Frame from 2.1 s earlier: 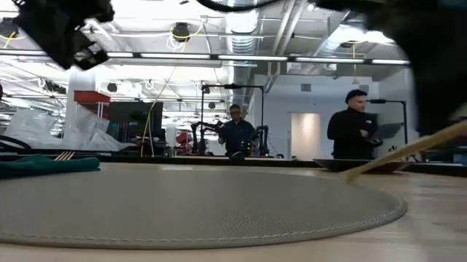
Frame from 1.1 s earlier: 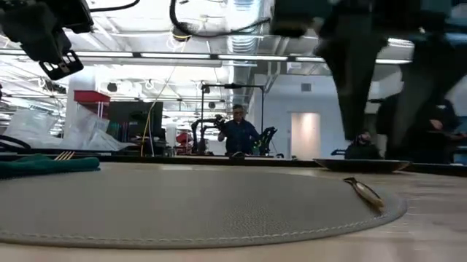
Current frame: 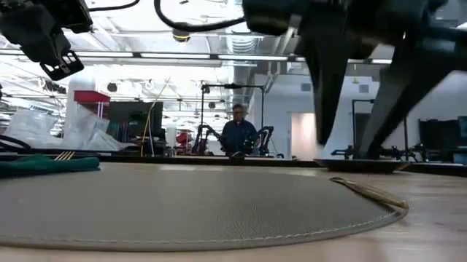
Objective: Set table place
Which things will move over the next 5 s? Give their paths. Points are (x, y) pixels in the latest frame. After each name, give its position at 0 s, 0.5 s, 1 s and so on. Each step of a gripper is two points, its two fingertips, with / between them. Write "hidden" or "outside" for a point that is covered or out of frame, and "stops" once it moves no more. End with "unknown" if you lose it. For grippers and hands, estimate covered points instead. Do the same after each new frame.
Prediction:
gold knife: (371, 192) (371, 192) (372, 192) (371, 194) (360, 194) (327, 184) (305, 180) (301, 183) (297, 186) stops
right gripper: (322, 146)/(364, 156) (338, 166)/(383, 174) (354, 185)/(397, 191) (365, 199)/(390, 201) (363, 201)/(379, 201) (330, 187)/(344, 186) (319, 176)/(333, 175) (341, 169)/(357, 168) (363, 162)/(381, 162) outside outside

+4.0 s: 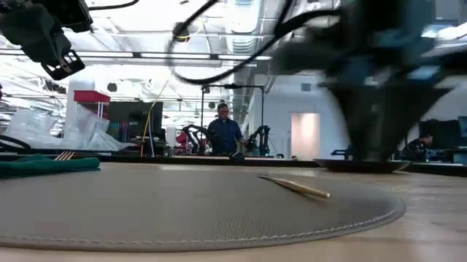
gold spoon with green handle: hidden hidden hidden hidden hidden hidden hidden hidden (352, 161) (316, 155) (327, 156)
left gripper: (55, 80)/(75, 73) (55, 80)/(75, 73) (55, 79)/(76, 72) (54, 79)/(75, 72) (52, 79)/(74, 73) (50, 80)/(72, 74) (48, 80)/(71, 75) (49, 82)/(71, 75) stops
right gripper: (363, 162)/(381, 162) outside outside outside outside outside outside outside (349, 156)/(357, 156) (292, 142)/(298, 143) (304, 140)/(309, 142)

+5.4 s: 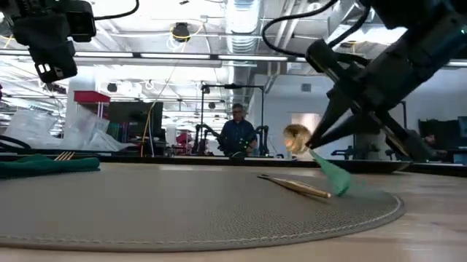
gold knife: (297, 186) (297, 186) (297, 186) (295, 186) (289, 186) (287, 186) (289, 186) (288, 185) (281, 183) stops
gold spoon with green handle: (317, 159) (307, 175) (305, 179) (303, 179) (300, 176) (341, 146) (422, 128) (438, 172) (433, 178) stops
left gripper: (45, 83)/(68, 77) (50, 82)/(74, 75) (54, 81)/(78, 74) (55, 81)/(79, 74) (56, 81)/(79, 74) (56, 81)/(79, 75) (55, 81)/(77, 76) (53, 83)/(74, 79) (56, 95)/(75, 92) (65, 129)/(79, 126) (75, 163)/(83, 160)
right gripper: (307, 146)/(312, 148) (315, 146)/(319, 150) (307, 147)/(320, 158) (288, 155)/(309, 166) (272, 169)/(291, 172) (332, 147)/(338, 149) (433, 133)/(441, 133) (443, 165)/(458, 166) (415, 143)/(438, 144) (391, 126)/(408, 127) (367, 109)/(378, 109)

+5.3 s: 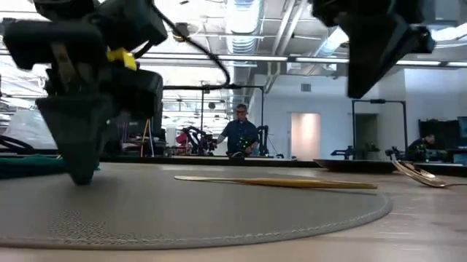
gold knife: (281, 183) (276, 183) (276, 183) (278, 183) (281, 183) (293, 183) (298, 181) (304, 179) (302, 173) (295, 168) (294, 170)
left gripper: (81, 185)/(86, 182) (82, 183)/(87, 181) (84, 183)/(89, 180) (85, 183)/(91, 180) (87, 183)/(92, 180) (88, 183)/(93, 180) (101, 180)/(106, 178) (113, 178)/(119, 175) (119, 176)/(124, 174) (122, 176)/(127, 173) (125, 176)/(131, 173)
right gripper: (352, 98)/(359, 98) (331, 126)/(339, 127) (329, 155)/(341, 157) (326, 181)/(341, 183) (325, 186)/(339, 183) (338, 191)/(348, 188) (334, 185)/(344, 182) (330, 178)/(339, 177) (318, 169)/(326, 169) (306, 161)/(312, 163) (312, 165)/(320, 165)

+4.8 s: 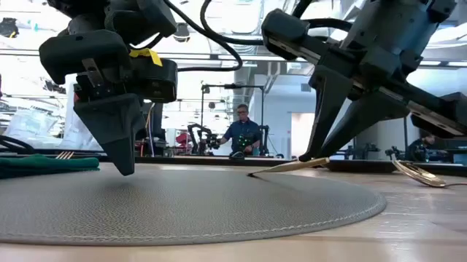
gold knife: (292, 167) (298, 176) (302, 183) stops
gold spoon with green handle: (433, 178) (433, 178) (433, 178) (433, 178) (433, 178) (435, 178) (440, 179) (419, 153) (362, 155) (319, 168) (311, 169)
left gripper: (125, 175)/(131, 172) (125, 176)/(131, 173) (125, 176)/(130, 173) (123, 177)/(129, 174) (120, 175)/(126, 172) (118, 175)/(123, 172) (118, 175)/(124, 172) (112, 149)/(119, 146) (105, 86)/(123, 79) (101, 83)/(114, 73) (104, 83)/(115, 73)
right gripper: (302, 160)/(309, 161) (328, 171)/(335, 170) (349, 180)/(356, 178) outside outside (454, 191)/(464, 188) (461, 190)/(466, 188) (420, 160)/(428, 159) (330, 155)/(336, 154) (295, 168)/(302, 168) (288, 169)/(295, 170)

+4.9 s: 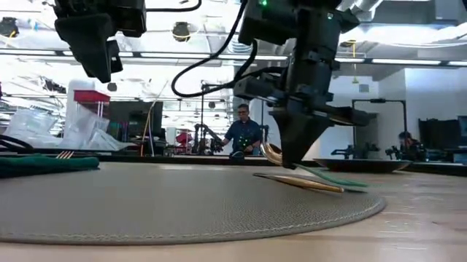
gold spoon with green handle: (309, 168) (315, 173) (316, 177) (318, 177) (321, 177) stops
round gray placemat: (175, 205) (175, 205) (175, 205) (177, 204) (179, 204) (181, 202) (181, 198) stops
dark plate: (363, 166) (363, 166) (363, 166) (363, 166) (363, 166) (363, 166) (363, 166) (363, 166) (363, 166) (363, 166) (330, 165)
left gripper: (104, 83)/(115, 73) (104, 83)/(115, 73) (105, 83)/(116, 73) (102, 117)/(111, 110) (99, 151)/(106, 147) (102, 172)/(107, 170) (125, 141)/(133, 139) (144, 110)/(160, 107) (155, 80)/(191, 75) (155, 76)/(195, 71) (150, 78)/(190, 76)
right gripper: (287, 168)/(293, 169) (295, 174)/(301, 174) (293, 174)/(303, 174) (299, 150)/(307, 150) (305, 126)/(311, 126) (312, 105)/(317, 105) (326, 98)/(331, 97) (342, 101)/(348, 101) (360, 121)/(371, 122) (360, 160)/(365, 160) (320, 159)/(325, 159)

